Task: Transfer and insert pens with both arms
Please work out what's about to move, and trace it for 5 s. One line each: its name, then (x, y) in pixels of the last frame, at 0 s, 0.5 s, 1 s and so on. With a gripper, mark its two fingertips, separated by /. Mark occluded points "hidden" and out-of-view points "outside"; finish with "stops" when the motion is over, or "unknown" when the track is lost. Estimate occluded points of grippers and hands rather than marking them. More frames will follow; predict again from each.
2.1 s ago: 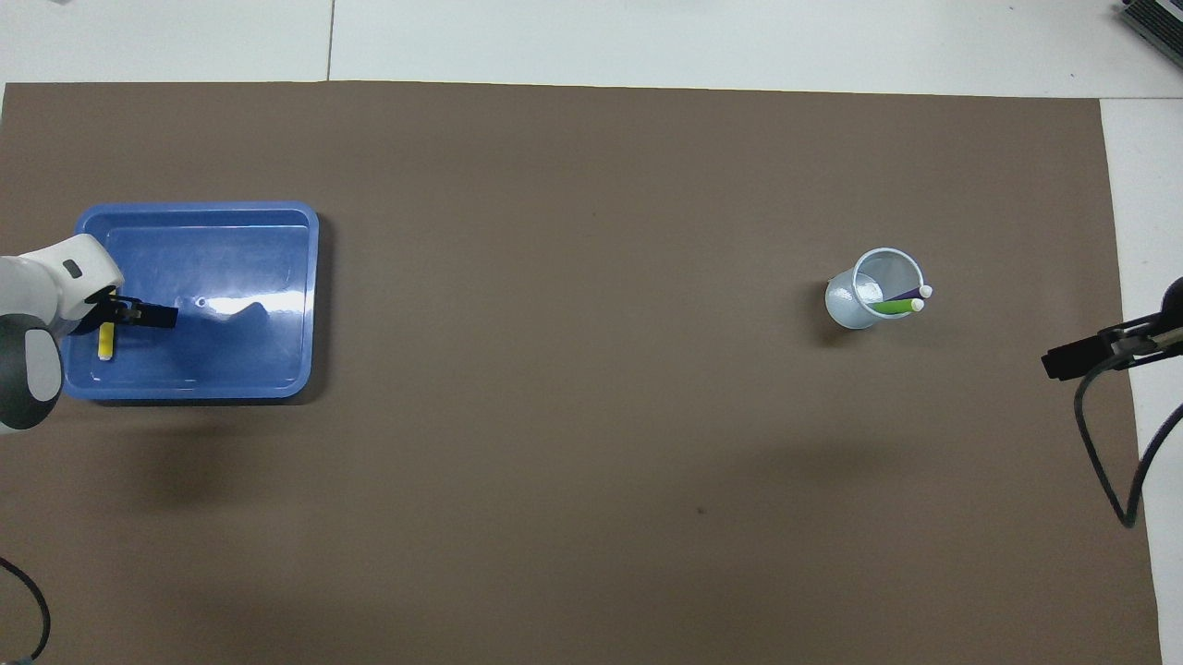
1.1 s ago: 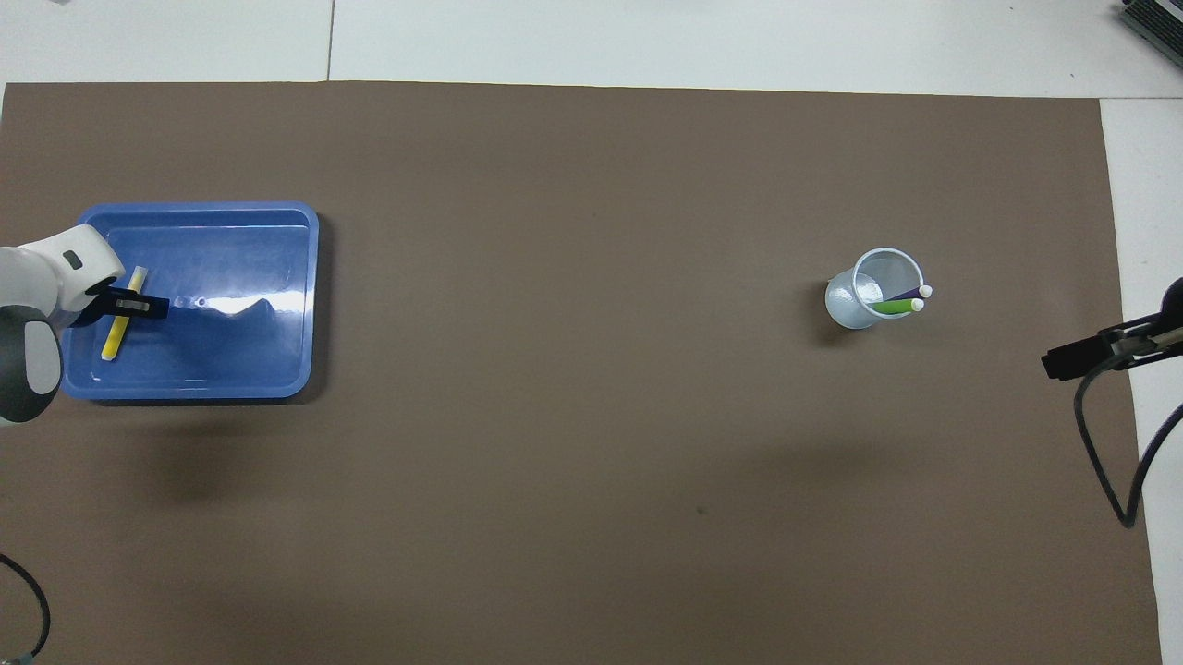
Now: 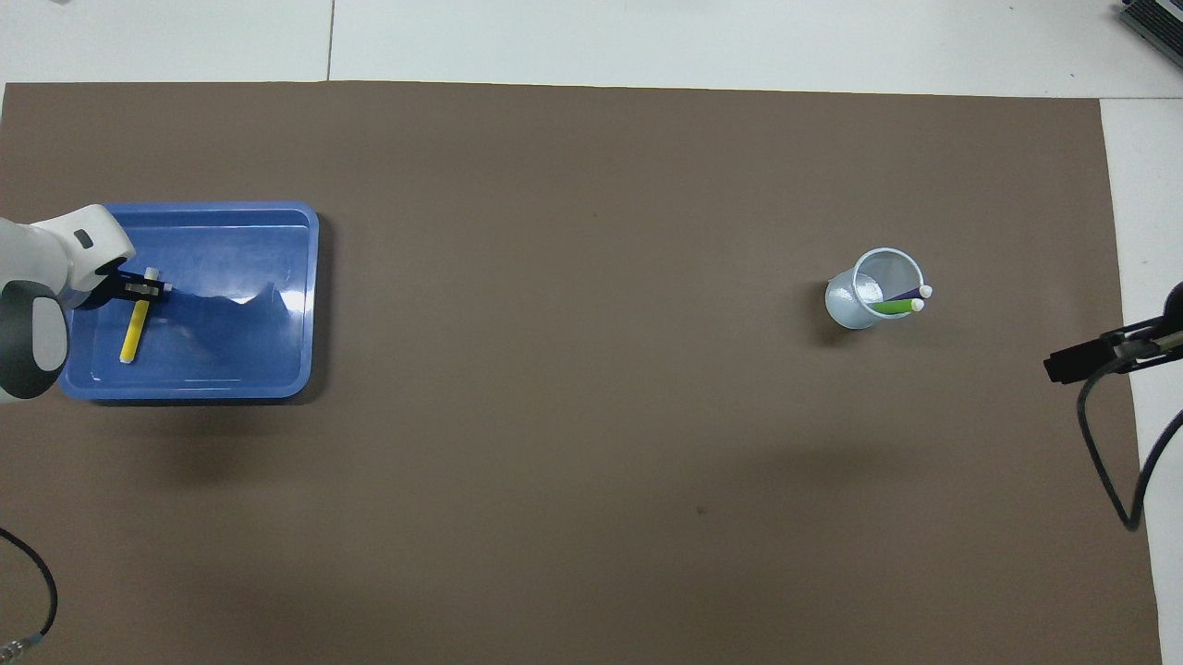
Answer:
yellow pen: (139, 316) (144, 316) (142, 312) (200, 286) (292, 271) (432, 263) (577, 279) (706, 304) (759, 308) (763, 306) (770, 306)
robot's left gripper: (159, 289)/(127, 284) (156, 287)/(141, 285) (154, 279)/(142, 277) (172, 248)/(159, 249) (276, 236)/(266, 245) (406, 243)/(400, 256) (555, 257)/(554, 272) (687, 302)/(687, 318) (714, 299)/(715, 315) (716, 294)/(717, 309) (727, 297)/(728, 312)
robot's right gripper: (1147, 345)/(1056, 369) (1143, 343)/(1053, 368) (1143, 343)/(1053, 368) (1143, 343)/(1052, 368) (1136, 347)/(1048, 370) (1067, 355)/(995, 370) (916, 332)/(863, 326) (812, 308)/(753, 301) (817, 313)/(760, 304) (811, 310)/(773, 303) (815, 309)/(778, 301)

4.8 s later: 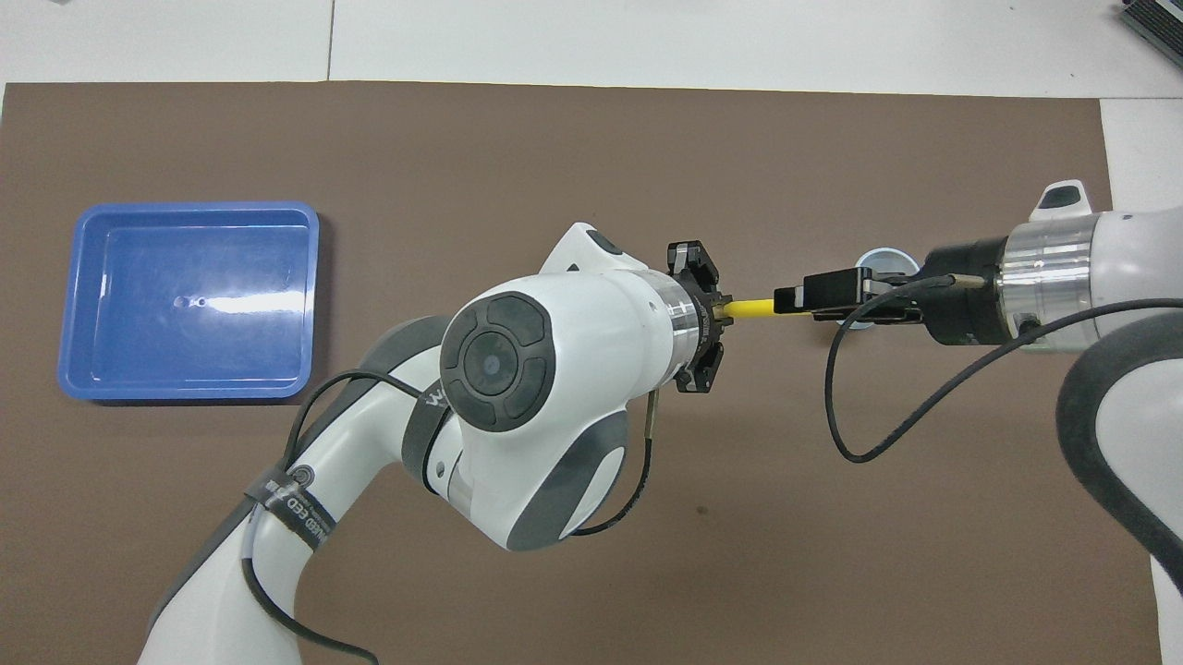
yellow pen: (769, 307) (771, 305) (772, 305) (774, 305) (801, 297) (868, 298) (917, 300) (911, 295) (891, 291) (882, 291) (880, 289)
robot's left gripper: (723, 298)/(724, 314) (727, 296)/(728, 311) (728, 297)/(729, 313) (729, 296)/(730, 312) (704, 263)/(709, 316) (613, 237)/(615, 297) (441, 214)/(425, 273) (296, 212)/(263, 268) (266, 284)/(206, 315) (261, 313)/(169, 349) (249, 312)/(152, 332)
robot's right gripper: (815, 308)/(778, 301) (812, 308)/(777, 301) (804, 307)/(785, 303) (801, 306)/(788, 303) (821, 299)/(807, 297) (900, 292)/(884, 293) (960, 294)/(943, 298) (944, 285)/(928, 289) (925, 280)/(908, 284) (969, 262)/(897, 276) (1072, 273)/(982, 289)

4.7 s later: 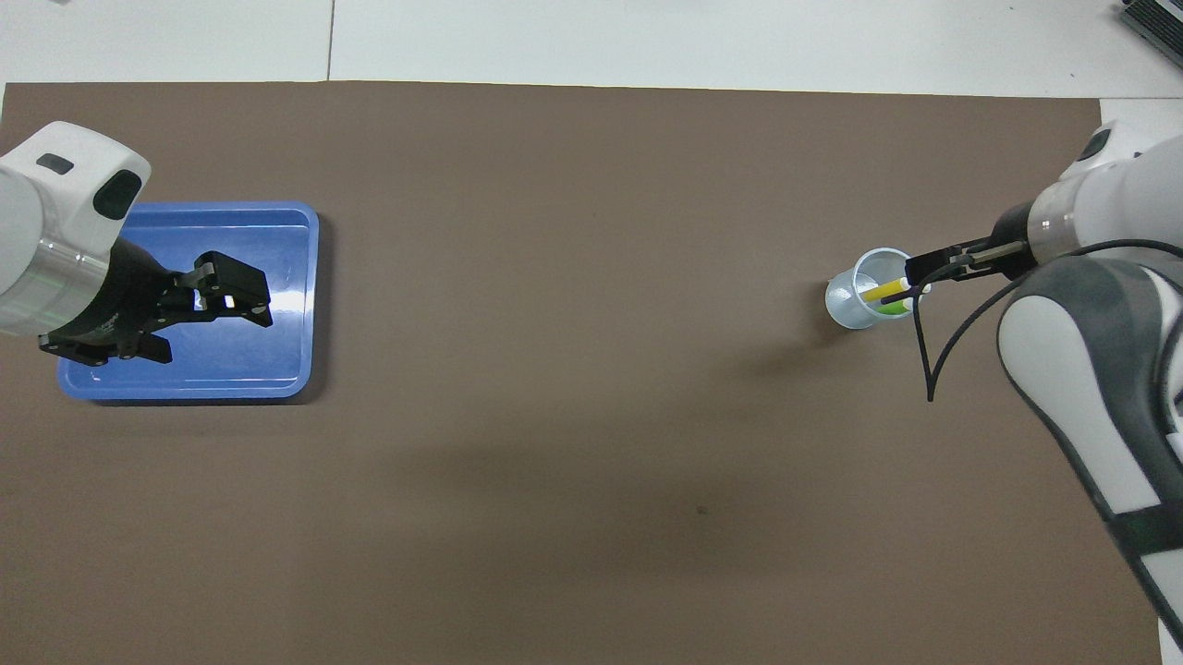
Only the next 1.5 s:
robot's left gripper: (263, 315)/(169, 348) (245, 306)/(145, 321) (259, 310)/(158, 321) (259, 310)/(157, 321)
robot's right gripper: (1002, 260)/(924, 274) (1092, 276)/(999, 292) (1090, 295)/(998, 311) (1078, 315)/(983, 322)

